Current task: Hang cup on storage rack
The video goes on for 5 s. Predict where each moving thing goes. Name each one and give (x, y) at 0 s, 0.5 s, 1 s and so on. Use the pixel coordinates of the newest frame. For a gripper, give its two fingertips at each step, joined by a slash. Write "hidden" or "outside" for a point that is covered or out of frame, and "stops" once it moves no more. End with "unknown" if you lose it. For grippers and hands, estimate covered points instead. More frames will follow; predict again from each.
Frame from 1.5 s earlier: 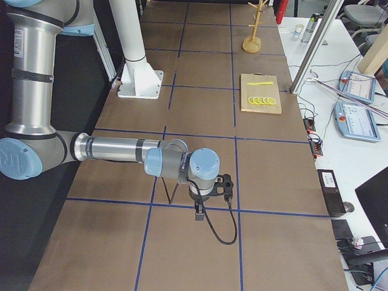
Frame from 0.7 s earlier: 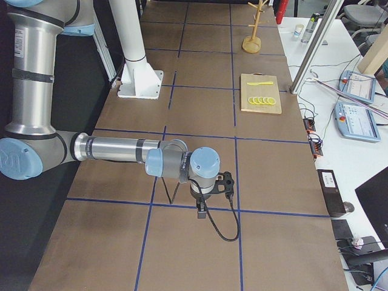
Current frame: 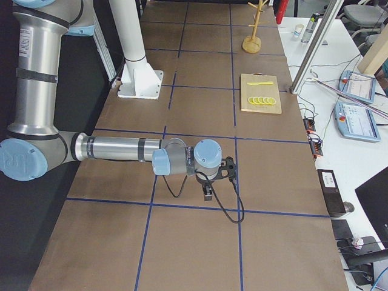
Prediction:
dark teal cup: hidden hidden hidden (203, 163) (204, 162) (207, 137) (210, 107) (213, 85) stops
robot's left gripper: outside/(210, 0) outside/(209, 1) outside/(209, 1) outside/(210, 1) outside/(210, 1) outside/(210, 1) outside/(209, 3) outside/(209, 4) (211, 0)/(209, 5) (211, 1)/(209, 5) (220, 9)/(214, 12)
robot's right gripper: (204, 174)/(207, 194) (209, 159)/(209, 178) (204, 156)/(205, 173) (201, 158)/(202, 174) (202, 162)/(202, 167) (210, 145)/(210, 146) (213, 107)/(213, 107) (210, 85)/(210, 85) (210, 82)/(210, 82) (208, 82)/(207, 84) (215, 73)/(210, 82)

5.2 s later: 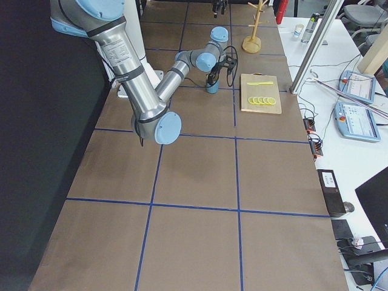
dark teal cup: (212, 84) hidden hidden hidden hidden hidden hidden (217, 76) (233, 59) (247, 45) (256, 33)
robot's left gripper: (221, 15)/(214, 18) (216, 39)/(209, 42) (216, 63)/(206, 66) (213, 73)/(202, 76) (210, 76)/(200, 79) (211, 78)/(202, 81) (207, 81)/(203, 82) (210, 77)/(208, 77) (227, 62)/(225, 62) (238, 47)/(238, 46) (248, 34)/(249, 32)
robot's right gripper: (217, 74)/(211, 84) (224, 88)/(217, 101) (229, 103)/(223, 117) stops

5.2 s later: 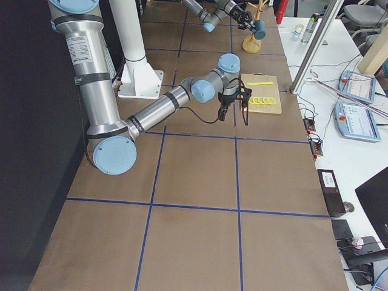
dark teal cup: (259, 29) (264, 21) (265, 18) (265, 16) stops
robot's left gripper: (251, 31)/(253, 28) (258, 21)/(260, 18) (262, 13)/(264, 10) (260, 13)/(262, 10) (259, 13)/(261, 10) (258, 12)/(260, 9) (253, 14)/(260, 4) (245, 10)/outside (244, 7)/(246, 5) outside/(246, 2) outside
robot's right gripper: (228, 106)/(222, 120) (228, 105)/(222, 119) (228, 103)/(222, 117) (227, 102)/(222, 116) (226, 102)/(221, 116) (225, 102)/(220, 116) (224, 101)/(219, 115) (224, 101)/(219, 115) (225, 102)/(220, 116) (226, 112)/(222, 126) (226, 132)/(224, 149)

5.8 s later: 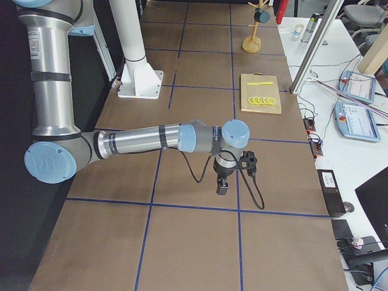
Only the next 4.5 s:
robot's right gripper: (218, 171)/(219, 191) (212, 178)/(212, 199) (211, 180)/(212, 201) (212, 179)/(213, 199) stops

